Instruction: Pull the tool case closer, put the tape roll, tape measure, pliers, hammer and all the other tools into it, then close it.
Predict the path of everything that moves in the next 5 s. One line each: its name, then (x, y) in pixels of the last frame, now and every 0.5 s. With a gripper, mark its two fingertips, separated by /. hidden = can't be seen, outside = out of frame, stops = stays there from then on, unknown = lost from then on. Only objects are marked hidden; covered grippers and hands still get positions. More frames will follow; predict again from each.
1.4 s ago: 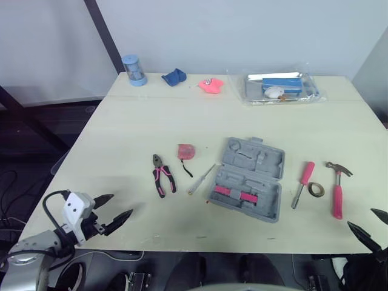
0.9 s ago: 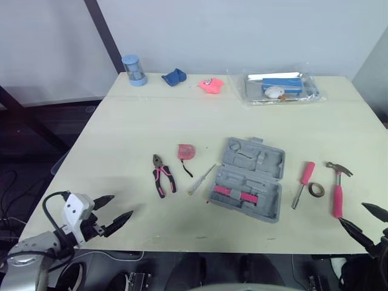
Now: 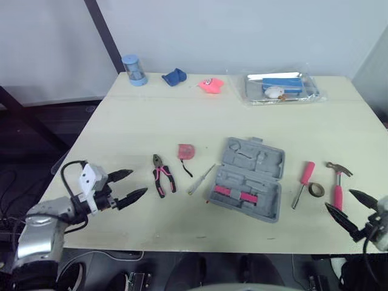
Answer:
grey tool case: (247, 180) (246, 179) (244, 178) (242, 176) (241, 176) (242, 178) (243, 188) (240, 201) (239, 212) (239, 218) (239, 221)
left gripper: (133, 170)/(148, 188) (160, 168)/(170, 180) (187, 165)/(192, 172) (213, 162)/(213, 164) (216, 163)/(216, 165) (216, 166)/(216, 167) (215, 178)/(215, 180) (210, 193)/(209, 195) (208, 204)/(207, 205) (208, 209)/(207, 210) (208, 212)/(207, 213)
right gripper: (325, 202)/(349, 190) (307, 194)/(323, 185) (289, 186)/(297, 180) (272, 177)/(272, 176) (270, 177)/(270, 176) (270, 177)/(270, 176) (270, 186)/(270, 185) (268, 196)/(268, 195) (267, 205)/(267, 204) (268, 211)/(268, 210) (269, 214)/(269, 212)

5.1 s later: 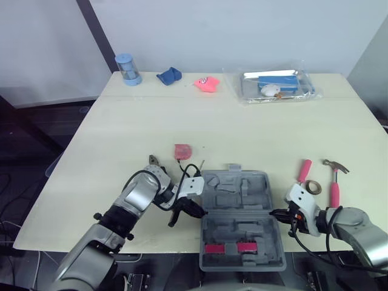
left gripper: (208, 212)/(207, 214) (206, 212)/(206, 214) (204, 213)/(204, 215) (203, 214)/(203, 215) (205, 214)/(204, 215) (205, 214)/(205, 216) (201, 215)/(200, 216) (189, 206)/(188, 208) (147, 191)/(148, 195) (157, 184)/(159, 198) (166, 178)/(170, 201)
right gripper: (269, 214)/(269, 212) (268, 215)/(268, 213) (266, 216)/(266, 214) (265, 216)/(265, 214) (266, 216)/(266, 215) (268, 216)/(268, 215) (273, 215)/(273, 214) (297, 211)/(299, 209) (346, 213)/(351, 209) (333, 208)/(342, 197) (321, 204)/(332, 185)

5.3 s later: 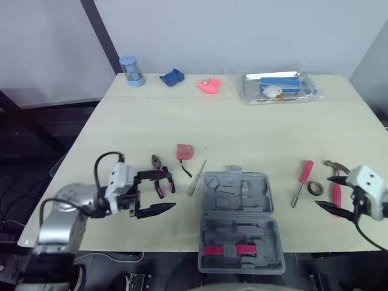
black tape roll: (314, 188) (314, 188) (314, 188) (318, 187) (261, 174) (226, 175) (209, 183) stops
left gripper: (172, 174)/(176, 203) (195, 179)/(189, 215) (199, 178)/(192, 215) (201, 176)/(195, 214) (181, 171)/(185, 203) (165, 170)/(177, 197) (155, 170)/(171, 194) (155, 168)/(170, 193) (156, 170)/(169, 196) (156, 172)/(168, 198) (156, 173)/(167, 199)
right gripper: (314, 201)/(327, 178) (312, 205)/(318, 182) (311, 196)/(315, 184) (315, 193)/(318, 188) (260, 180)/(262, 175) (226, 181)/(228, 176) (208, 190)/(210, 185) (206, 191)/(208, 185) (203, 188)/(205, 182) (200, 185)/(201, 178) (199, 184)/(201, 175)

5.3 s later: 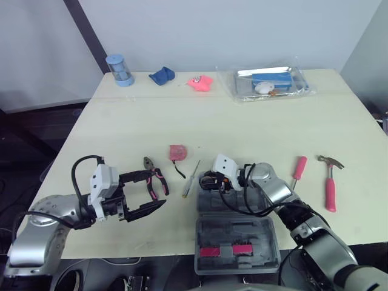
pink tape measure: (184, 152) (184, 152) (184, 152) (184, 152) (184, 152) (184, 152) (184, 152) (184, 152) (184, 152) (184, 152) (180, 160)
left gripper: (156, 172)/(167, 199) (152, 170)/(164, 195) (109, 184)/(128, 198) (101, 198)/(120, 210) (131, 183)/(149, 196) (153, 166)/(174, 168) (173, 165)/(193, 162) (181, 168)/(200, 166) (181, 168)/(195, 166) (182, 166)/(184, 166) (173, 175)/(175, 175)
right gripper: (199, 185)/(204, 174) (217, 169)/(221, 158) (350, 195)/(367, 190) (380, 217)/(387, 209) (342, 204)/(360, 191) (305, 186)/(322, 165) (292, 186)/(305, 161) (295, 200)/(303, 168) (298, 201)/(306, 168) (298, 203)/(307, 170) (296, 204)/(305, 172)

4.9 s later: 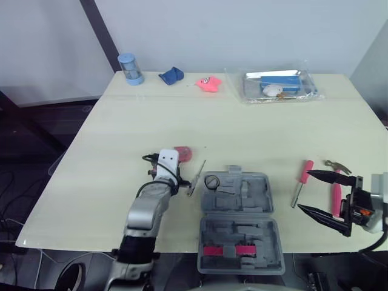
pink tape measure: (182, 155) (173, 176) (168, 195) (168, 202) stops
left gripper: (176, 170)/(178, 170) (165, 190)/(168, 190) (156, 210)/(159, 211) (153, 219)/(157, 221) (147, 217)/(163, 232) (150, 206)/(161, 234) (159, 177)/(162, 206) (169, 183)/(164, 210) (173, 187)/(164, 213) (172, 189)/(163, 215) (173, 193)/(163, 217)
right gripper: (297, 204)/(306, 172) (296, 210)/(304, 175) (300, 224)/(301, 184) (301, 228)/(298, 188) (297, 228)/(294, 187) (294, 226)/(293, 186) (292, 222)/(292, 183) stops

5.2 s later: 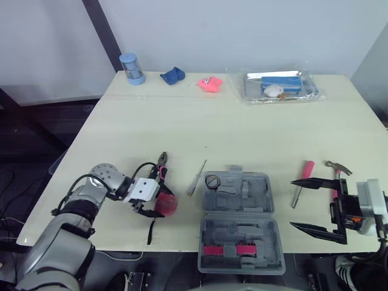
pink tape measure: (166, 204) (191, 191) (217, 177) (235, 176) (250, 179) (270, 188) (304, 224) (294, 229) stops
left gripper: (175, 195)/(165, 216) (199, 180)/(192, 203) (223, 165)/(220, 190) (226, 163)/(223, 191) (224, 165)/(221, 196) (218, 167)/(214, 202) (201, 176)/(190, 213) (201, 178)/(188, 216) (201, 179)/(189, 217) (200, 182)/(188, 222) (200, 187)/(188, 229)
right gripper: (290, 222)/(290, 182) (269, 207)/(274, 178) (247, 192)/(257, 174) (249, 187)/(258, 176) (257, 185)/(263, 179) (271, 190)/(274, 189) (305, 226)/(308, 225) (293, 228)/(296, 228) (298, 226)/(306, 222) (307, 234)/(315, 213) (305, 243)/(301, 210)

